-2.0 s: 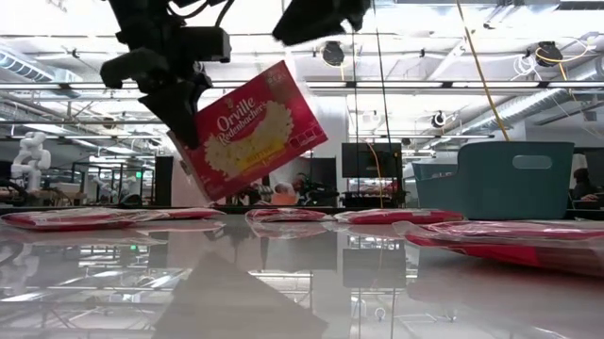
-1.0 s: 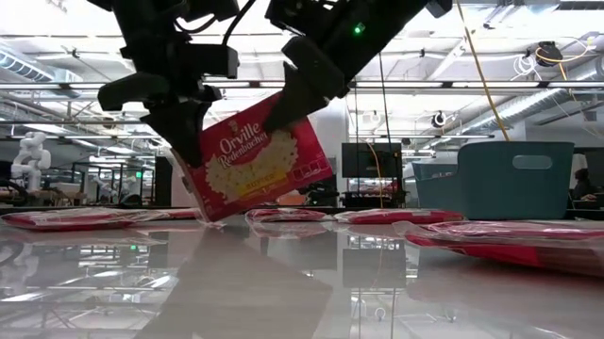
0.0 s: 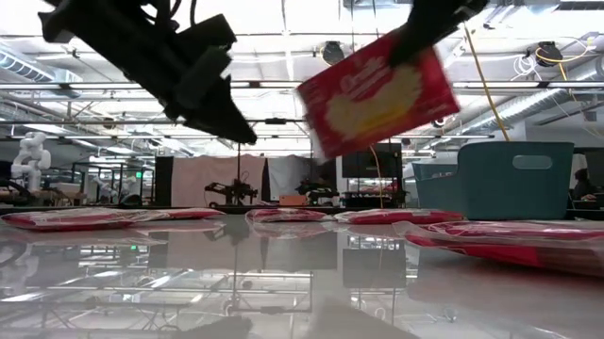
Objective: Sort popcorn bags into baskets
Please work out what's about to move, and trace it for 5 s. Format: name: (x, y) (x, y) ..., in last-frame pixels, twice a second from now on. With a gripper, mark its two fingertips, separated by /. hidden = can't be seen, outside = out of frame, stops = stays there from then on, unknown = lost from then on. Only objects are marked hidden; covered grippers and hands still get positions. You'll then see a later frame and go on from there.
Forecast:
red popcorn bag: (377, 94) (409, 42) (450, 72) (460, 122) (455, 152) (452, 174) hidden hidden hidden hidden hidden
robot's left gripper: (248, 140)/(256, 140) (256, 122)/(263, 117) (253, 119)/(259, 113) (253, 120)/(259, 113) (253, 120)/(259, 113) (252, 120)/(259, 113) (253, 120)/(259, 113) (242, 138)/(248, 134) (205, 164)/(205, 168) (165, 197)/(145, 202) (163, 232)/(151, 234)
robot's right gripper: (387, 67)/(388, 67) (424, 17)/(424, 17) (462, 48)/(463, 48) (472, 104)/(473, 104) (470, 135)/(471, 135) (467, 152)/(475, 154) (445, 122)/(459, 127) (421, 50)/(423, 67) (420, 77)/(419, 94) (419, 78)/(413, 98) (420, 74)/(413, 95)

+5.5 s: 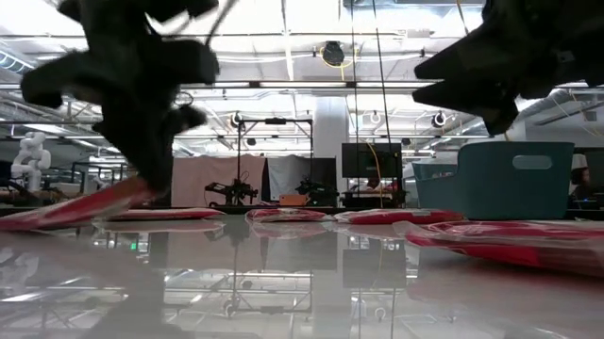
red popcorn bag: (72, 209) (62, 161) (55, 119) (54, 113) (57, 114) (51, 120) (105, 131) (198, 145) (317, 83) (403, 81) (444, 116)
robot's left gripper: (162, 192)/(161, 192) (148, 93)/(147, 93) (95, 4)/(95, 4) outside (121, 3)/(121, 3) (121, 46)/(121, 46) (174, 16)/(157, 26) outside outside (196, 17)/(198, 11) (206, 31)/(209, 24)
robot's right gripper: (412, 81)/(412, 102) (327, 88)/(336, 106) (189, 100)/(203, 119) (175, 97)/(191, 137) (148, 121)/(166, 176) (91, 125)/(109, 182) (112, 155)/(113, 157) (187, 123)/(188, 124) (317, 43)/(317, 43) (405, 51)/(406, 52) (447, 90)/(448, 90)

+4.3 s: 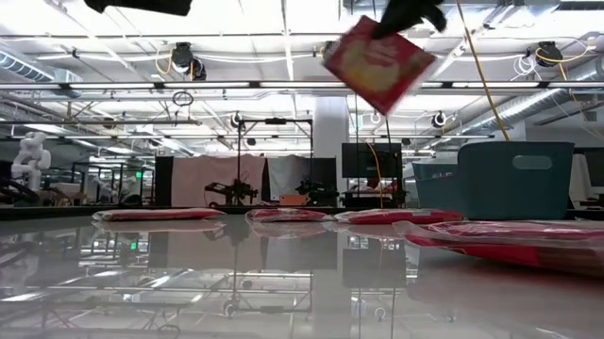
red popcorn bag: (378, 65) (441, 105) (450, 131) (456, 150) (459, 156) hidden hidden hidden hidden hidden hidden
robot's left gripper: (190, 9)/(192, 2) (206, 30)/(209, 23) (208, 28)/(210, 21) (208, 27)/(210, 20) (208, 27)/(210, 20) (208, 28)/(210, 20) (223, 53)/(227, 50) (196, 126)/(206, 131) (203, 167)/(216, 175) (194, 190)/(206, 200) (181, 206)/(186, 218)
robot's right gripper: (373, 36)/(373, 36) (437, 79)/(438, 79) (449, 110)/(449, 110) (449, 129)/(450, 129) (453, 137)/(454, 137) (448, 126)/(459, 126) (408, 71)/(416, 83) (377, 69)/(380, 82) (357, 82)/(359, 95) stops

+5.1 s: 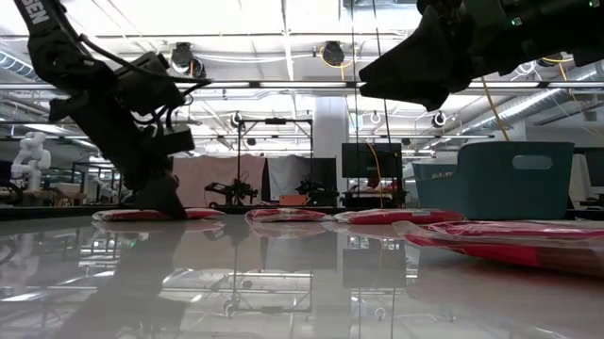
red popcorn bag: (159, 215) (162, 213) (200, 186) (192, 168) (181, 153) (179, 148) (244, 136) (246, 118) (248, 93) (251, 52) (262, 20)
robot's left gripper: (179, 208)/(184, 219) (188, 215)/(188, 216) (222, 155)/(222, 155) (203, 105)/(203, 105) (200, 93)/(200, 93) (202, 82)/(202, 82) (217, 47)/(214, 40) (233, 87)/(229, 87) (229, 76)/(229, 76) (204, 26)/(203, 28) outside
robot's right gripper: (357, 81)/(359, 95) (360, 51)/(361, 72) (361, 77)/(368, 103) (348, 138)/(353, 152) (251, 153)/(269, 150) (247, 171)/(248, 171) (297, 125)/(297, 125) (293, 79)/(293, 79) (325, 54)/(326, 52) (354, 41)/(360, 68) (345, 32)/(347, 81)

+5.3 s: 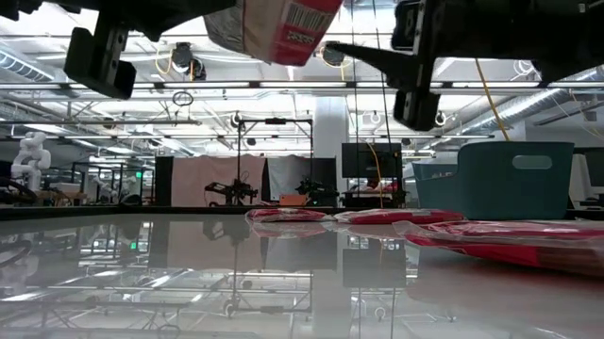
red popcorn bag: (276, 14) (271, 17) (311, 31) (394, 68) (432, 102) (451, 139) (457, 161) (457, 179) (457, 179) (453, 181) hidden
robot's left gripper: outside (238, 2)/(236, 11) (243, 29)/(238, 58) (243, 72)/(250, 82) (253, 81)/(258, 81) (252, 83)/(258, 81) (252, 84)/(257, 81) (252, 84)/(257, 81) (254, 87)/(260, 82) (255, 88)/(261, 83) (252, 95)/(257, 92)
robot's right gripper: outside/(325, 51) (296, 1)/(293, 26) (316, 18)/(316, 20) (401, 51)/(401, 52) (442, 102)/(443, 102) (460, 125)/(461, 125) (456, 142)/(460, 144) (450, 124)/(459, 127) (466, 147)/(475, 148) (453, 170)/(465, 171) (475, 139)/(476, 139)

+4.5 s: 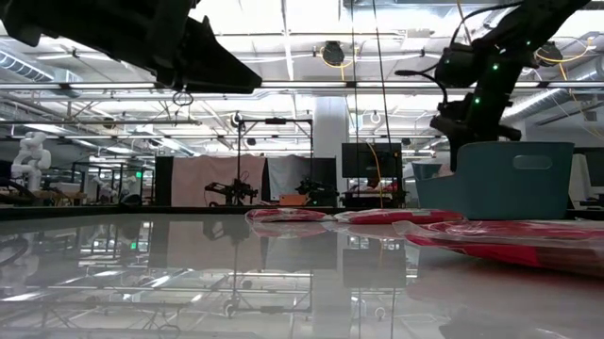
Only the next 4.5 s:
red popcorn bag: (517, 245) (517, 245) (517, 245) (517, 245) (517, 245) (517, 245) (517, 245) (517, 245) (517, 245) (447, 227)
robot's left gripper: (255, 88)/(261, 83) (252, 95)/(257, 92) (251, 92)/(255, 87) (251, 93)/(256, 89) (252, 93)/(256, 88) (252, 93)/(256, 88) (253, 96)/(259, 90) (250, 91)/(250, 80) (244, 78)/(242, 62) (242, 74)/(238, 56)
robot's right gripper: (453, 170)/(465, 171) (475, 139)/(476, 139) (483, 149)/(488, 148) (491, 143)/(503, 133) (484, 161)/(492, 158) (467, 168)/(469, 168) (447, 136)/(450, 138) (428, 98)/(428, 101) (507, 182)/(500, 184) (395, 245)/(393, 244)

